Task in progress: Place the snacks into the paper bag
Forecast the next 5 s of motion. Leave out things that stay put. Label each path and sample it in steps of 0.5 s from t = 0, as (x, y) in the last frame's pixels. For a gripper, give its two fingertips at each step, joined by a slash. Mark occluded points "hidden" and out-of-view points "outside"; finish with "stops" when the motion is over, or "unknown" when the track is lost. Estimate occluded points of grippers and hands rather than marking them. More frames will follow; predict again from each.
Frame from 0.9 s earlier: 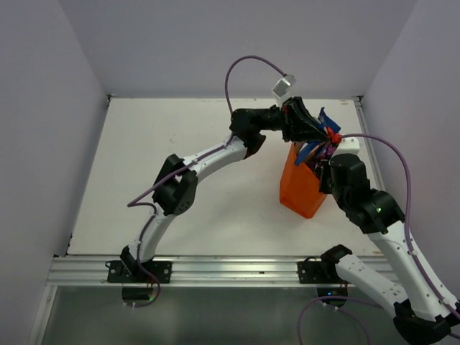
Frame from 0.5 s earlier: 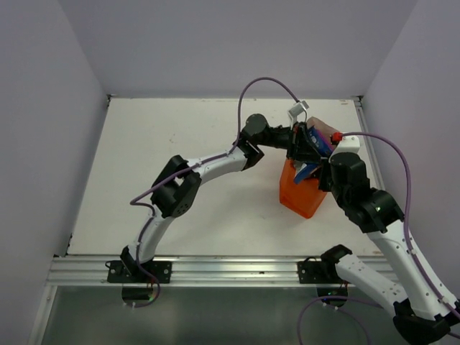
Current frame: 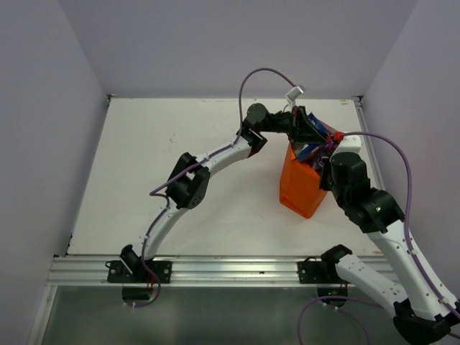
blue snack packet: (312, 139) (301, 142) (314, 147) (313, 145) (312, 143) (310, 143) (296, 144) (281, 140) (261, 140) (241, 145) (236, 146)
orange paper bag: (308, 171) (305, 170) (310, 173) (310, 173) (310, 173) (309, 173) (302, 171) (288, 167) (263, 164) (240, 168) (238, 169)
robot's left gripper: (325, 140)/(325, 140) (313, 144)/(313, 144) (327, 146)/(329, 155) (298, 90)/(317, 110) (275, 134)/(296, 147) (284, 135)/(292, 141) (287, 142)/(288, 142) (270, 141)/(270, 142) (243, 136)/(244, 136) (231, 147)/(231, 147) (205, 143)/(224, 145)
robot's right gripper: (325, 170)/(325, 170) (324, 169)/(325, 169) (325, 170)/(325, 170) (324, 170)/(325, 170) (324, 170)/(325, 170) (324, 170)/(325, 170) (314, 164)/(314, 164) (300, 157)/(300, 157) (277, 154)/(278, 154) (264, 160)/(264, 160) (261, 159)/(268, 157)

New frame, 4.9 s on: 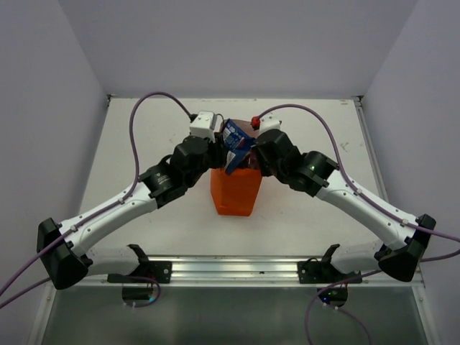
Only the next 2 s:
robot's left gripper: (217, 145)/(227, 147) (184, 145)/(205, 145) (174, 143)/(196, 143) (133, 142)/(155, 138) (96, 167)/(119, 154)
robot's right gripper: (262, 160)/(265, 159) (263, 153)/(275, 149) (270, 152)/(282, 149) (289, 150)/(311, 148) (346, 154)/(376, 164)

